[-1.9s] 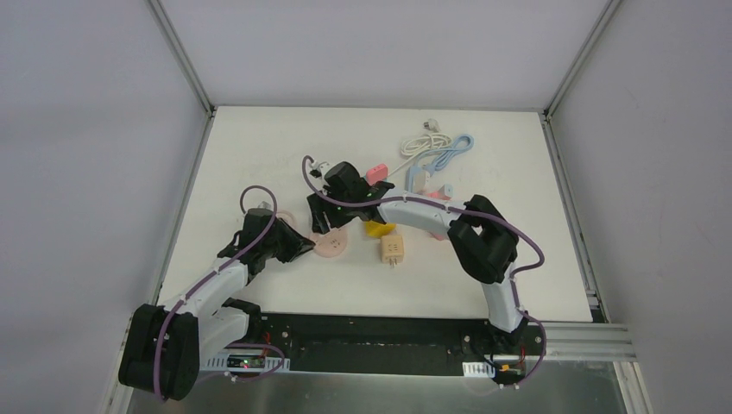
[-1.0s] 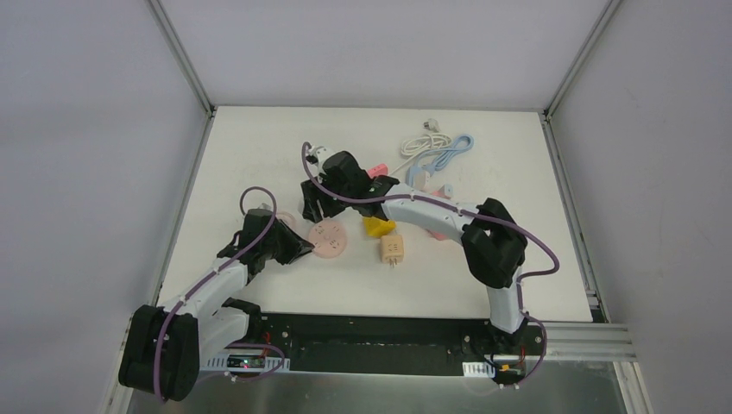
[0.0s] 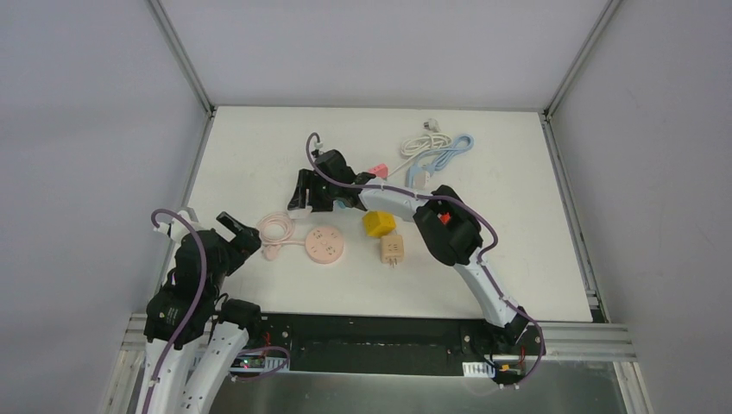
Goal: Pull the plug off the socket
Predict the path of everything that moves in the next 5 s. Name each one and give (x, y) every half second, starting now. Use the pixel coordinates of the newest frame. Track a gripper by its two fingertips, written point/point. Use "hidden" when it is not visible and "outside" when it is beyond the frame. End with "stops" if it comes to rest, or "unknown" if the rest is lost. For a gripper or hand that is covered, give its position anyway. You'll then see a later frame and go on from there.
robot's left gripper: (229, 251)/(255, 230) (225, 250)/(255, 232) (256, 239)/(286, 232) (310, 217)/(334, 213) (382, 192)/(409, 189) (409, 205)/(432, 201) (408, 210)/(425, 205) stops
robot's right gripper: (291, 208)/(307, 210) (291, 193)/(317, 193) (360, 162)/(393, 161) (446, 187)/(478, 200) (446, 206)/(469, 218) (442, 211)/(465, 223) (443, 214)/(461, 222) (443, 213)/(461, 222) (441, 214)/(458, 223) (439, 213)/(457, 222) (432, 213)/(449, 221)

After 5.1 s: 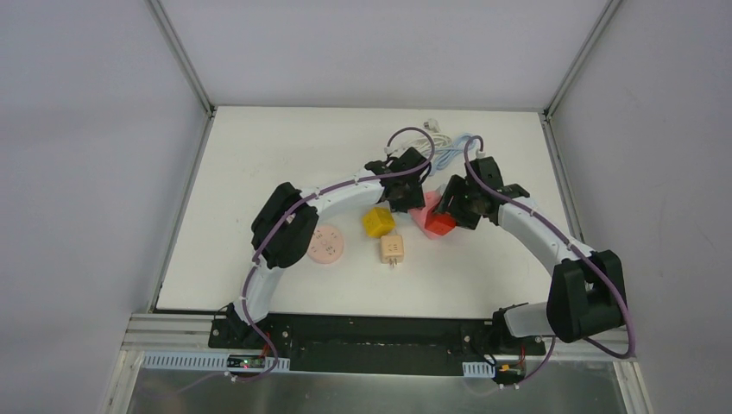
robot's right gripper: (434, 213)/(451, 222) (433, 215)/(452, 223) (432, 216)/(449, 225) (436, 215)/(453, 223) (438, 217)/(456, 221) (439, 217)/(457, 222) (443, 214)/(461, 221) (440, 214)/(458, 221) (441, 215)/(459, 222) (446, 215)/(462, 224) (443, 215)/(465, 226)

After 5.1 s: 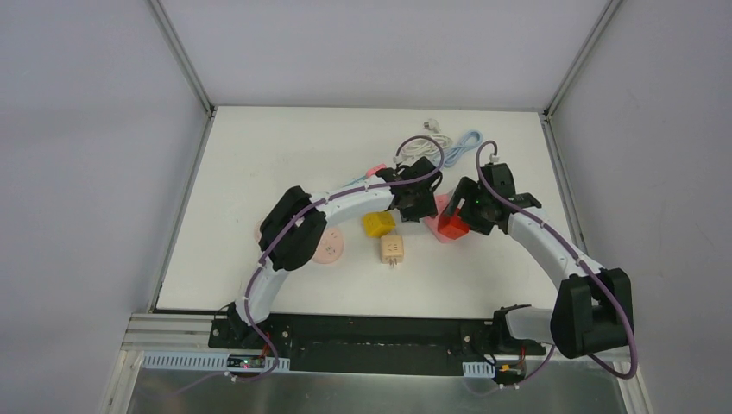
red cube plug: (453, 224) (451, 223) (452, 225) (452, 225) (450, 222) (447, 219) (447, 215) (464, 210) (484, 220) (494, 240) (485, 255)
robot's left gripper: (416, 218)/(429, 215) (418, 217)/(428, 214) (419, 216)/(427, 214) (421, 218)/(427, 216) (424, 219)/(429, 217) (421, 214)/(424, 213) (421, 213)/(424, 212) (422, 213)/(426, 212) (413, 216)/(432, 216) (398, 203)/(423, 205) (414, 178)/(441, 181)
robot's right gripper: (445, 213)/(467, 225) (447, 212)/(465, 222) (443, 216)/(460, 226) (441, 220)/(458, 229) (447, 221)/(462, 231) (439, 213)/(457, 223) (442, 209)/(457, 219) (451, 206)/(467, 217) (487, 212)/(504, 225) (486, 224)/(509, 244) (467, 184)/(491, 204)

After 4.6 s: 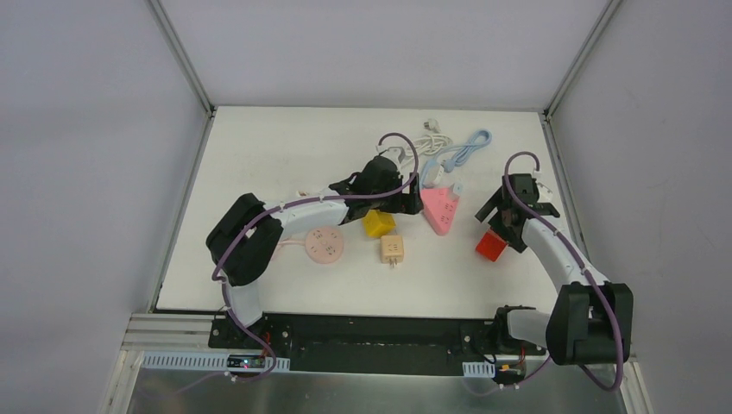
red cube plug: (492, 245) (483, 257) stops
small white charger plug: (456, 190) (455, 190) (454, 190) (453, 190) (452, 196) (452, 199) (454, 200) (455, 200) (457, 199) (459, 198) (477, 201)
robot's left gripper: (397, 202)/(423, 205) (415, 180)/(441, 182) (407, 198)/(432, 199) (409, 202)/(432, 200) (409, 208)/(435, 204) (416, 207)/(431, 204) stops
robot's right gripper: (484, 221)/(510, 242) (461, 183)/(484, 202) (449, 189)/(461, 199) (447, 189)/(453, 192) (448, 195)/(455, 198) (449, 198)/(456, 201) (450, 199)/(455, 202) (448, 199)/(455, 202) (452, 199)/(459, 203) (455, 198)/(462, 200) (480, 176)/(486, 181)

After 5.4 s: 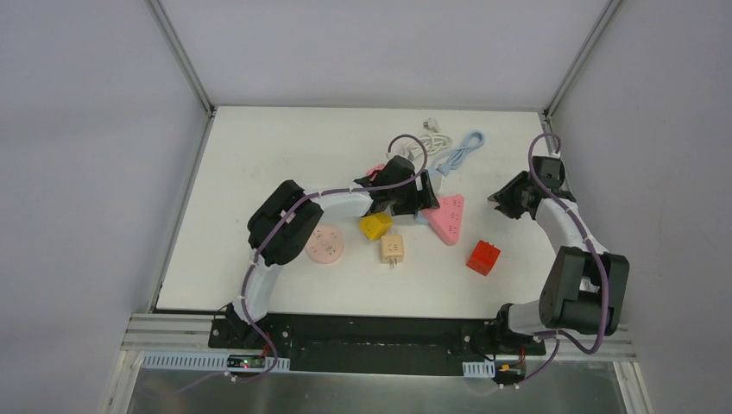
robot's right gripper: (492, 198)/(497, 205) (494, 206)/(504, 223) (502, 197)/(517, 218) (439, 182)/(458, 197) (430, 182)/(434, 184) stops

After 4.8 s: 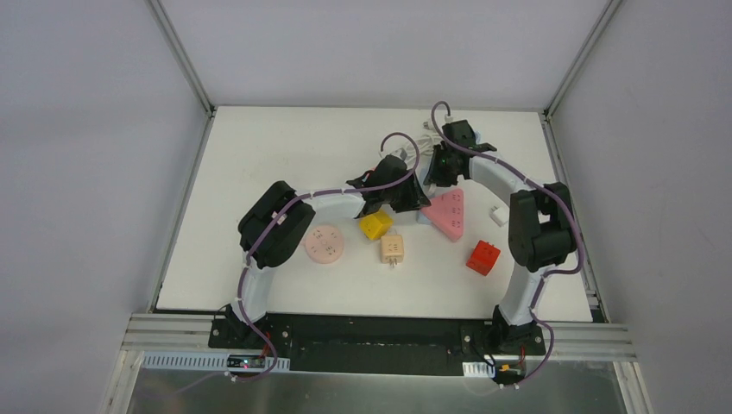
white adapter plug: (430, 185) (426, 182) (466, 180) (482, 189) (480, 194) (479, 194) (479, 194) (479, 194) (479, 194) (479, 194) hidden
robot's left gripper: (419, 204)/(426, 202) (421, 203)/(426, 202) (422, 203)/(428, 201) (412, 207)/(431, 202) (411, 205)/(432, 202) (418, 179)/(436, 177) (416, 197)/(425, 195) (413, 201)/(426, 198) (424, 190)/(437, 187) (421, 197)/(425, 196) (416, 200)/(419, 200)
robot's right gripper: (427, 182)/(431, 184) (425, 173)/(429, 175) (463, 171)/(466, 173) (480, 185)/(484, 191) (480, 180)/(495, 201) (474, 180)/(488, 201) (460, 200)/(475, 219) (461, 200)/(475, 219) (460, 203)/(474, 221) (461, 204)/(475, 223) (447, 206)/(461, 224)

